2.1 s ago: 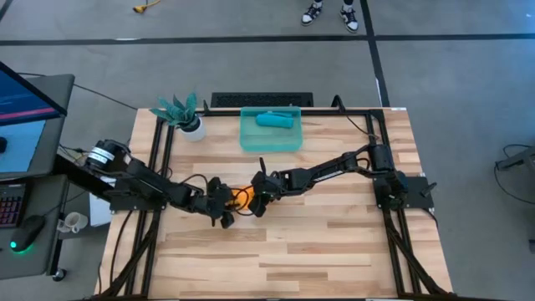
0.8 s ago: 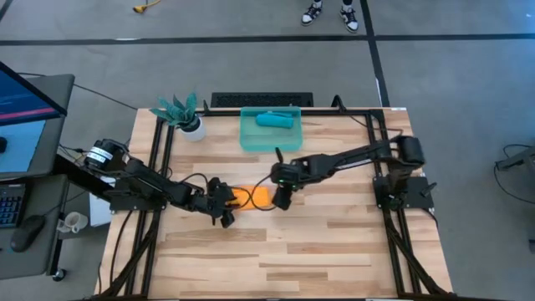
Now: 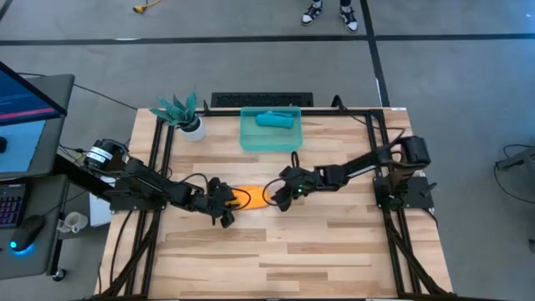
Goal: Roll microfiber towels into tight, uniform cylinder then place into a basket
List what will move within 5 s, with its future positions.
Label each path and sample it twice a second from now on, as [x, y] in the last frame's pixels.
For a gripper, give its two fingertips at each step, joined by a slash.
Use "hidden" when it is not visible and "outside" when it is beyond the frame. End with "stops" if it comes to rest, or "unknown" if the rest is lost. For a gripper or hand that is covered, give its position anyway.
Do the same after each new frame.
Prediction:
robot's left gripper: [233, 201]/[235, 207] [233, 202]/[235, 207] [233, 202]/[236, 207] [235, 203]/[237, 208] [239, 199]/[242, 205] [240, 196]/[243, 201] [240, 199]/[243, 205] [224, 193]/[227, 198] [218, 194]/[223, 198] [226, 197]/[233, 202] [231, 196]/[238, 201]
robot's right gripper: [270, 198]/[275, 192] [270, 204]/[276, 198] [264, 203]/[271, 201] [263, 195]/[271, 194] [265, 202]/[272, 200] [266, 201]/[272, 200] [267, 202]/[267, 202] stops

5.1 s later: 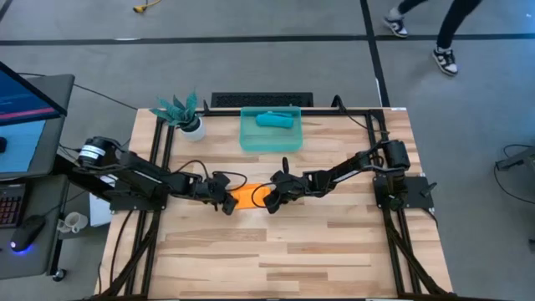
orange microfiber towel: [250, 196] [251, 192] [260, 168] [265, 139] [268, 130] [270, 132] [273, 135] [276, 138] [277, 138] [280, 140] [281, 140]
robot's left gripper: [232, 196]/[238, 201] [236, 194]/[237, 194] [248, 176]/[248, 177] [253, 139]/[253, 139] [254, 129]/[255, 129] [254, 131]/[254, 131] [251, 137]/[252, 137] [249, 135]/[253, 139] [244, 115]/[248, 120] [233, 108]/[237, 114] [230, 108]/[234, 114]
robot's right gripper: [265, 200]/[266, 200] [265, 196]/[266, 195] [267, 175]/[268, 175] [276, 143]/[277, 142] [284, 130]/[284, 130] [288, 134]/[289, 134] [286, 140]/[287, 140] [291, 140]/[291, 140] [289, 141]/[293, 139] [293, 143]/[300, 138] [290, 134]/[297, 128]

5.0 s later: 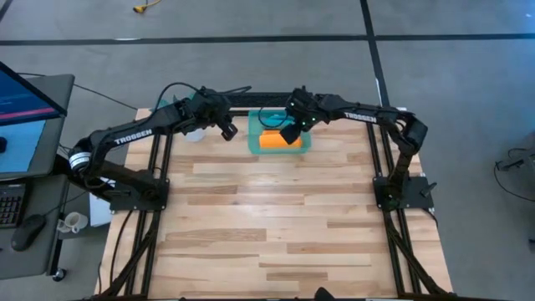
robot's left gripper: [230, 108]/[234, 114] [229, 109]/[233, 115] [224, 109]/[228, 115] [217, 129]/[220, 134] [215, 156]/[216, 163] [209, 170]/[208, 176] [206, 172]/[206, 173] [206, 172]/[206, 172] [210, 176]/[210, 177] stops
robot's right gripper: [290, 134]/[297, 128] [289, 143]/[296, 137] [291, 138]/[298, 132] [295, 146]/[299, 137] [301, 160]/[304, 149] [307, 156]/[310, 146] [311, 164]/[314, 154] [318, 171]/[320, 161] [320, 160]/[324, 151] [320, 164]/[324, 156] [320, 165]/[324, 157]

